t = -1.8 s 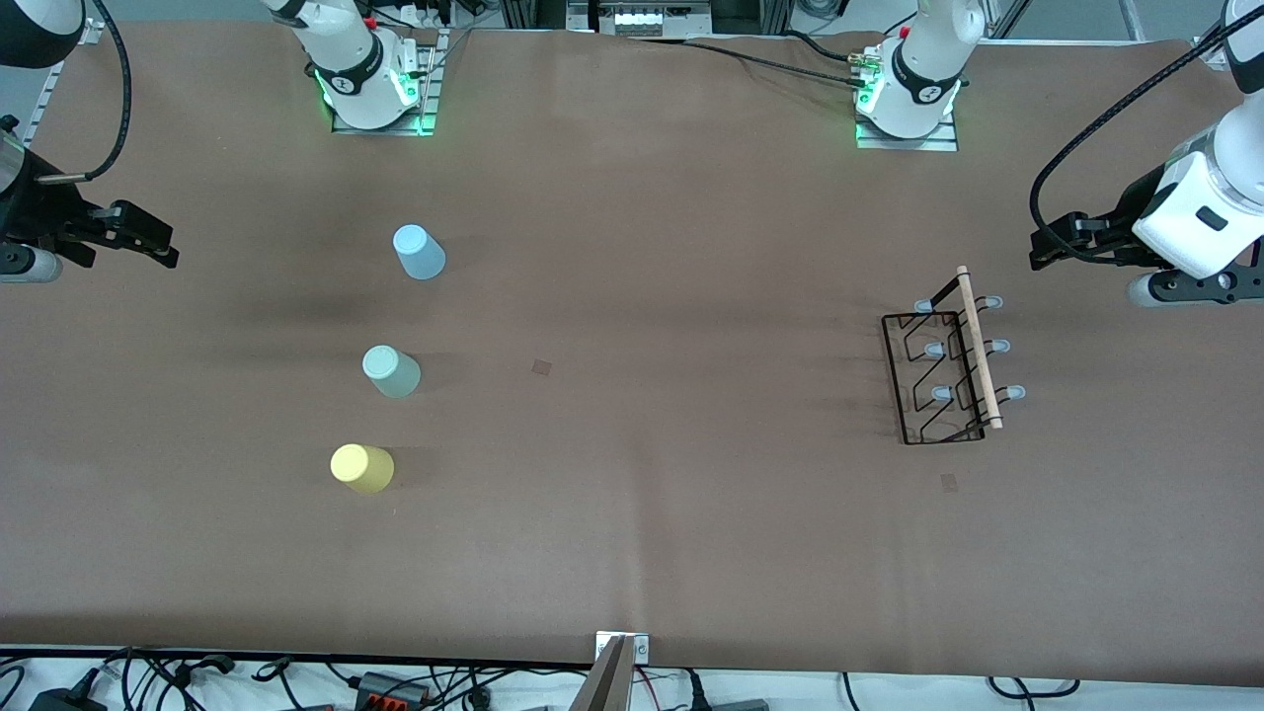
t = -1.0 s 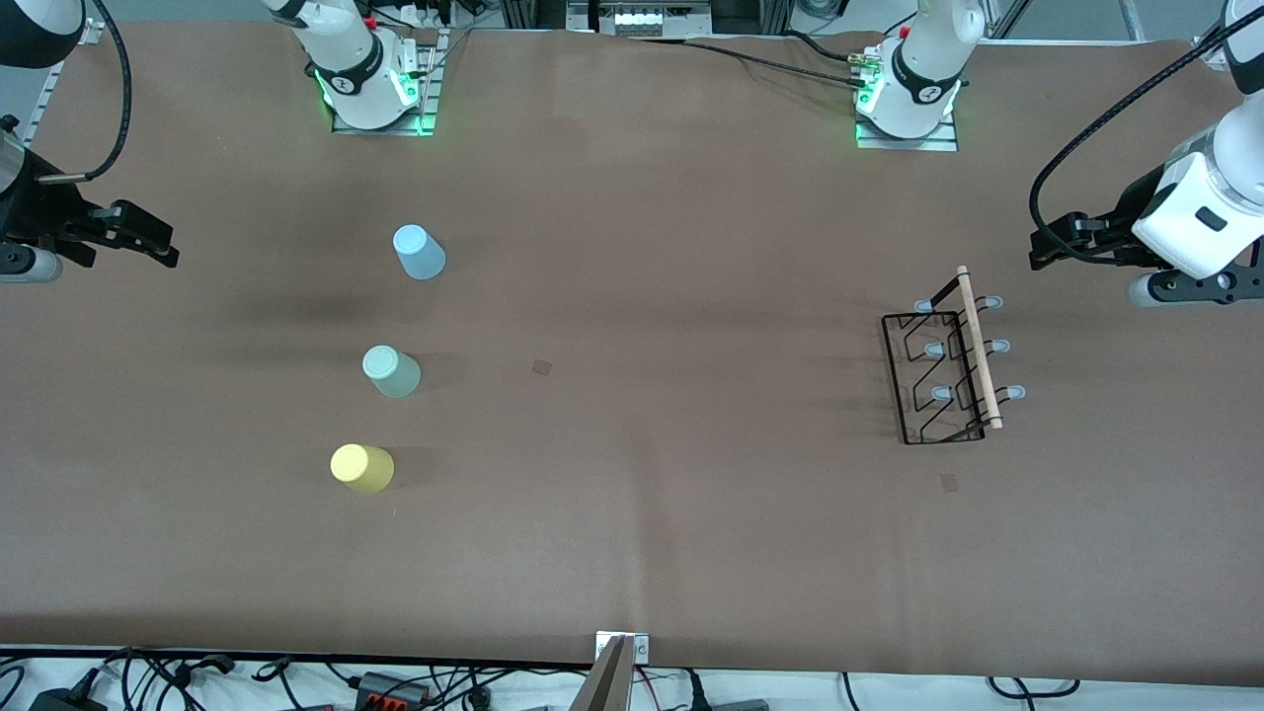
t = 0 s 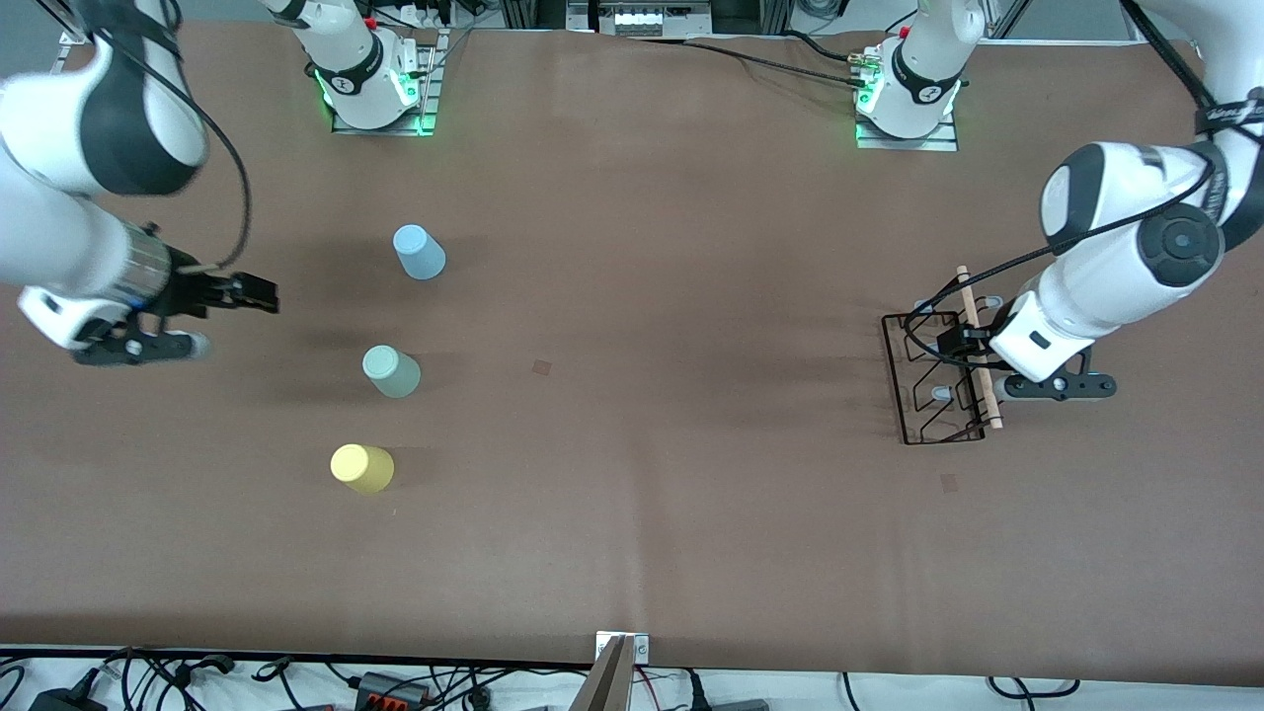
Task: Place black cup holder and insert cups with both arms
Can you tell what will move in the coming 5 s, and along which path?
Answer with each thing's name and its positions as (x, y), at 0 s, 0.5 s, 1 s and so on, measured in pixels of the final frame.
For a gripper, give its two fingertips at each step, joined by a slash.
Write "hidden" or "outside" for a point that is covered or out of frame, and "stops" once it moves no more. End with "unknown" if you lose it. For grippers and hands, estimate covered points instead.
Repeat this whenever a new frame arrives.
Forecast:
black wire cup holder with wooden handle: (950, 367) (950, 367) (940, 365) (931, 362) (829, 358) (704, 360) (619, 382) (614, 377) (608, 373) stops
pale green cup: (391, 371) (391, 371) (391, 371) (391, 371) (391, 371) (390, 373) (389, 378) (396, 365) (403, 351) (423, 335) (484, 315)
robot's left gripper: (945, 358)/(1007, 357) (939, 358)/(991, 358) (957, 352)/(987, 351) (952, 342)/(962, 342) (871, 322)/(883, 323) (701, 320)/(712, 321) (589, 351)/(599, 352) (564, 348)/(574, 349) (560, 351)/(584, 351) (719, 367)/(766, 361) (851, 381)/(918, 377)
robot's right gripper: (210, 313)/(275, 308) (297, 344)/(354, 349) (350, 356)/(404, 364) (348, 354)/(400, 363) (353, 358)/(404, 367) (357, 359)/(405, 367) (356, 370)/(392, 377) (331, 361)/(371, 368) (348, 346)/(387, 352) (387, 323)/(426, 327) (468, 291)/(509, 294)

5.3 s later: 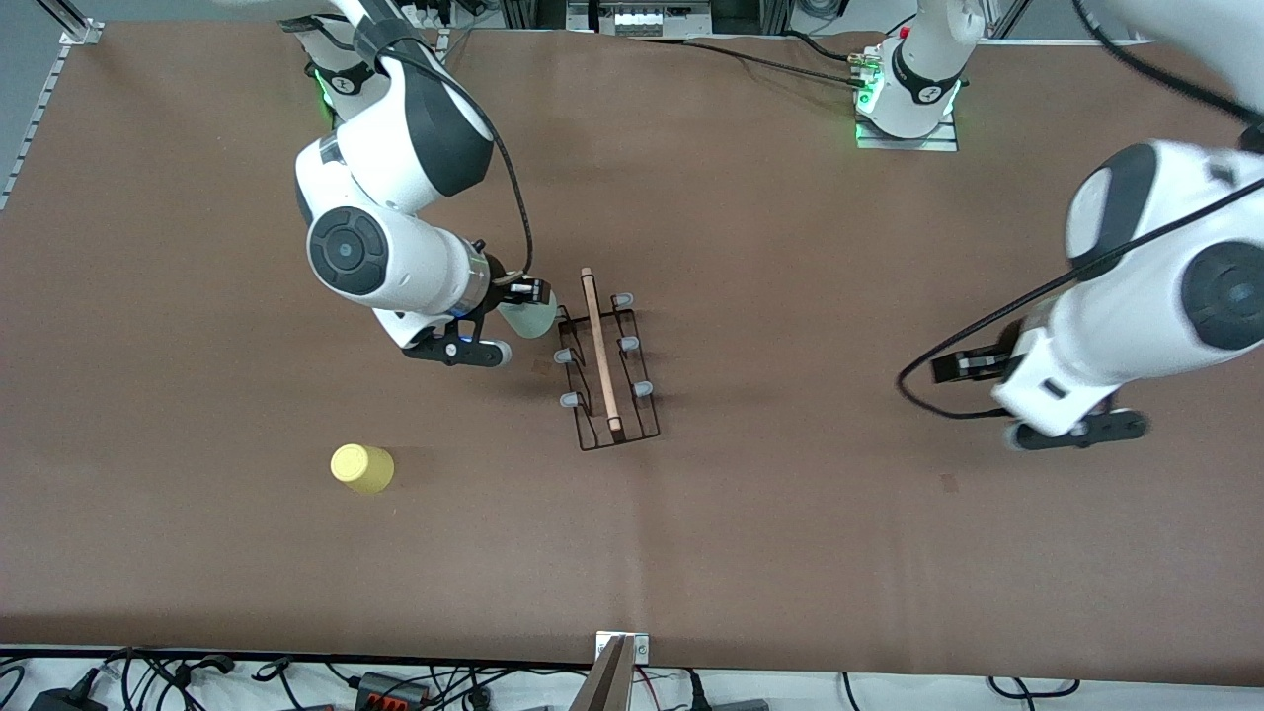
pale green cup: (525, 308) (549, 316) (558, 322) stops
yellow cup: (361, 468) (361, 468) (361, 468) (361, 468) (361, 468) (361, 468) (361, 468) (373, 465) (405, 456) (482, 439) (562, 414)
robot's left gripper: (938, 375)/(1009, 366) (1056, 295)/(1140, 287) (1033, 280)/(1107, 276) (1038, 274)/(1113, 271) (1042, 274)/(1117, 271) stops
robot's right gripper: (497, 293)/(538, 297) (520, 300)/(559, 304) (531, 304)/(569, 308) (519, 307)/(575, 314) (405, 375)/(461, 394) (314, 458)/(369, 474) (319, 462)/(375, 470) (324, 461)/(371, 467) (335, 465)/(377, 464) (450, 435)/(493, 425) (536, 410)/(577, 395)

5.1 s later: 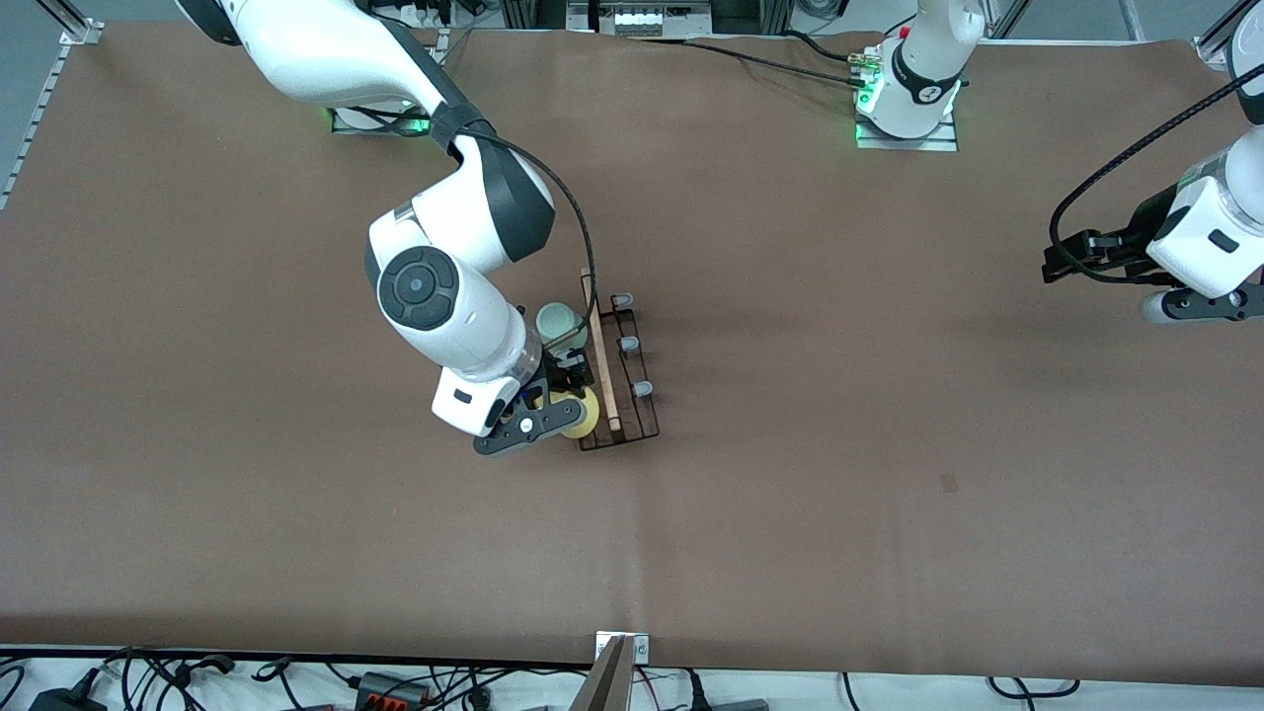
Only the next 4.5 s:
robot's right gripper: (538, 410)/(578, 394) (545, 406)/(584, 390) (545, 412)/(595, 391) (467, 411)/(532, 395) (330, 412)/(403, 406) (203, 408)/(277, 414) (56, 357)/(134, 360) (77, 319)/(152, 321) (89, 273)/(163, 276) (89, 268)/(163, 270)

